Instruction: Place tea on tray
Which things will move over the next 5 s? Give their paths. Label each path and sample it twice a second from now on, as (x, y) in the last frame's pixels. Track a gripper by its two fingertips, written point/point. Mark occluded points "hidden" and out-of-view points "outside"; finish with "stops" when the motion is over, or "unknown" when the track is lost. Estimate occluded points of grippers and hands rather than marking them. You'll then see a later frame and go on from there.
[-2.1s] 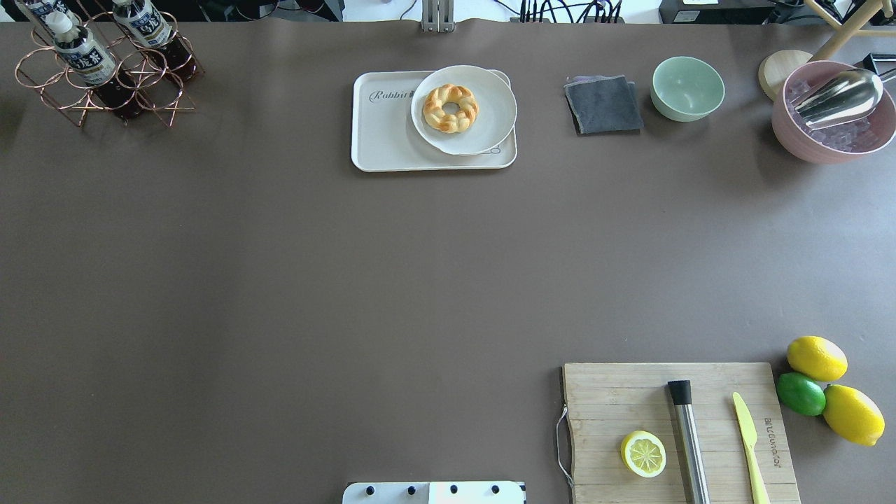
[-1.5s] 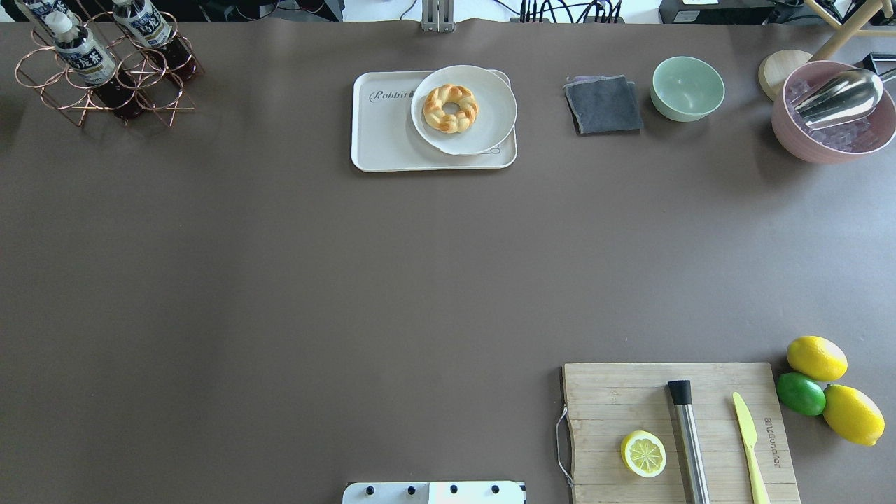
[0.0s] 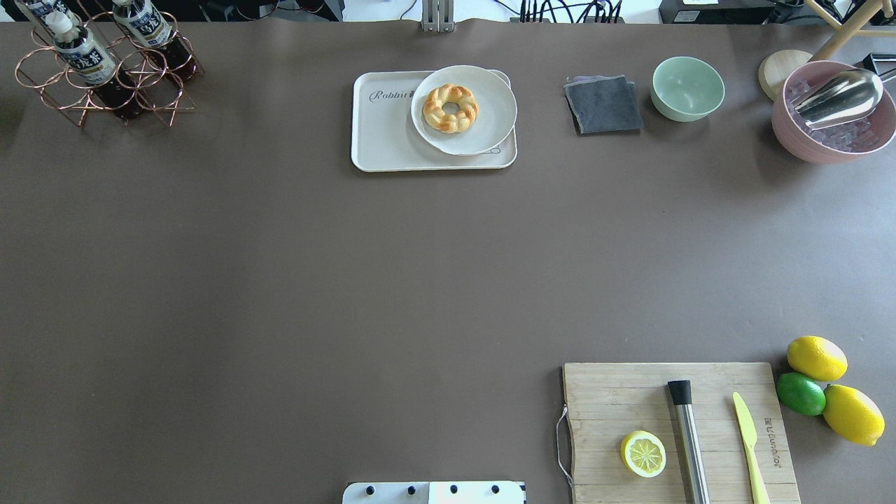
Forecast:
robot's left gripper: outside outside outside outside outside/(19, 48) (6, 22)/(40, 30) (34, 17)/(67, 22) (37, 15)/(72, 20) (37, 18)/(71, 24) (49, 22)/(81, 27) (50, 22)/(80, 27)

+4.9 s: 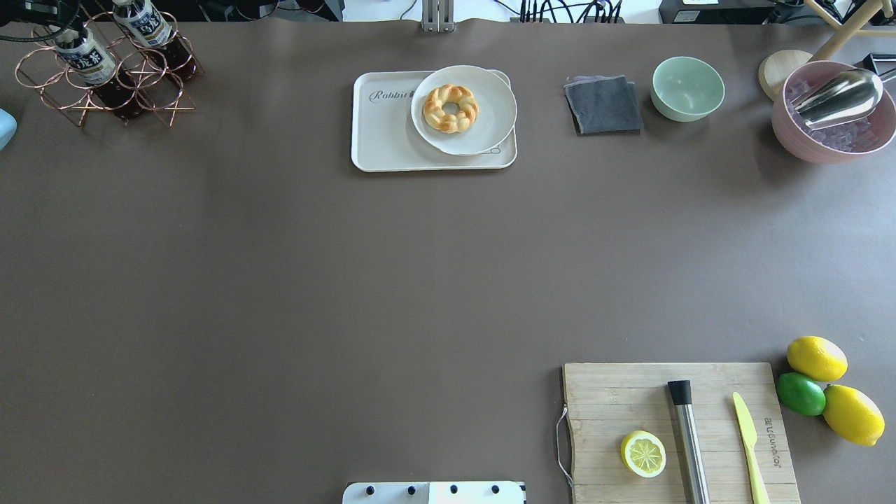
tea bottle with white cap: (95, 69) (95, 69) (94, 67) (83, 54) (59, 29) (35, 9) (74, 17) (197, 76) (318, 150) (403, 223) (419, 260)
robot's left gripper: (51, 22)/(80, 27) (49, 23)/(78, 27) (51, 23)/(74, 26) (36, 2)/(56, 5) outside outside outside outside (274, 96)/(295, 103) (383, 194)/(405, 204) (403, 232)/(423, 242)
robot's right gripper: outside outside outside outside outside outside outside (850, 151)/(882, 116) (739, 145)/(773, 114) (665, 152)/(704, 121) (636, 156)/(676, 124)

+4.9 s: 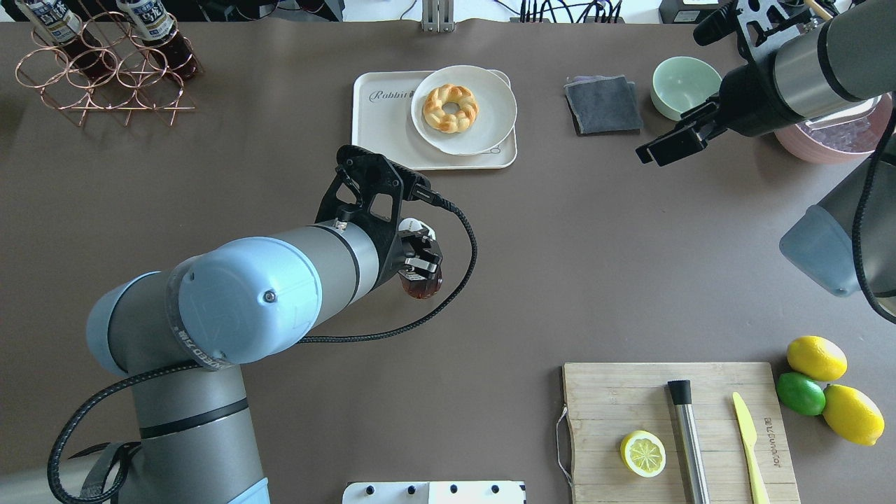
robot's left gripper: (401, 229)/(422, 239) (405, 234)/(425, 244) (406, 235)/(426, 245) (406, 236)/(426, 246) (393, 230)/(441, 253) (348, 202)/(408, 225) (143, 155)/(199, 166) outside/(25, 192) outside stops
robot's right gripper: (637, 156)/(677, 123) (633, 158)/(673, 125) (628, 163)/(668, 130) (625, 164)/(665, 131) (625, 164)/(665, 131) (580, 166)/(622, 134) (482, 193)/(531, 160) (416, 236)/(468, 200) (398, 261)/(450, 223) (397, 269)/(446, 232) (398, 268)/(444, 233)

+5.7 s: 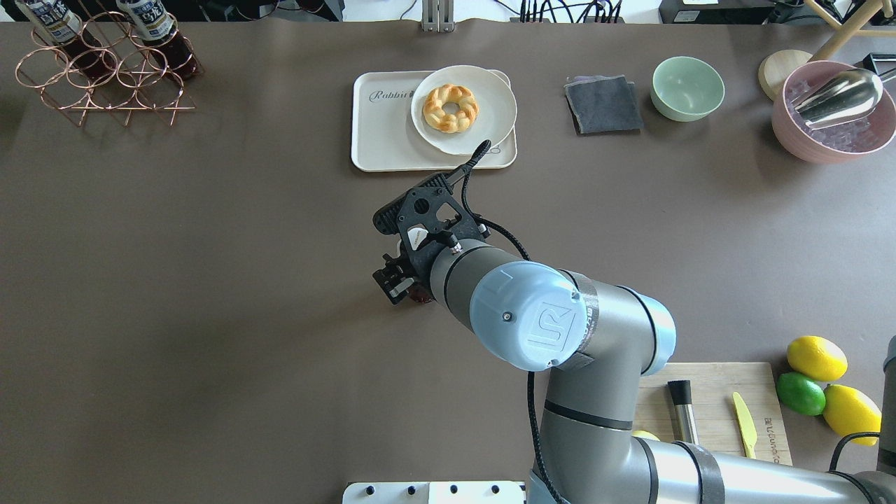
tea bottle with white cap: (421, 265) (421, 264) (417, 251) (406, 220) (391, 180) (376, 127) (367, 91) (366, 83) (370, 84) stops
robot's right gripper: (387, 260)/(431, 229) (391, 253)/(427, 227) (396, 235)/(415, 222) (391, 192)/(411, 181) (368, 146)/(389, 135) (349, 80)/(370, 71) (338, 46)/(358, 38) (341, 44)/(359, 37) (344, 45)/(362, 38) stops

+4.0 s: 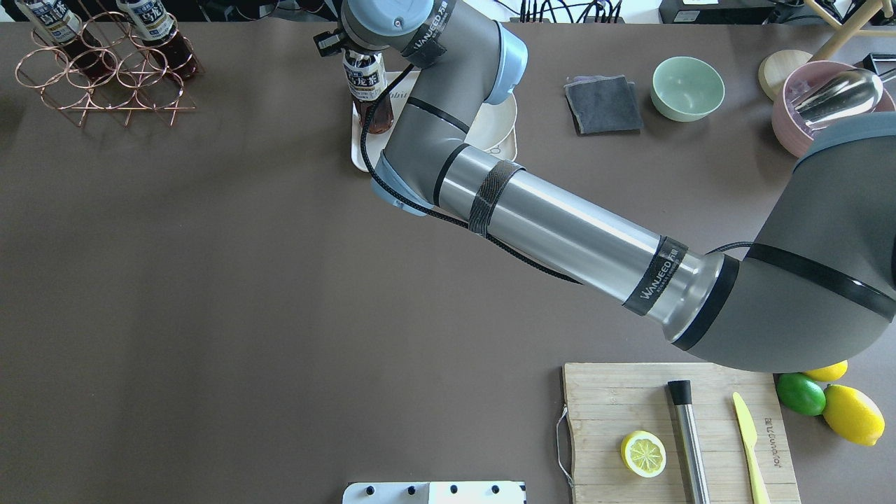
robot's right gripper: (343, 45)/(361, 38) (346, 49)/(365, 42) (347, 49)/(365, 42) (326, 41)/(373, 27) (317, 8)/(380, 1) (490, 25)/(552, 27) (735, 120)/(796, 120) outside outside outside outside

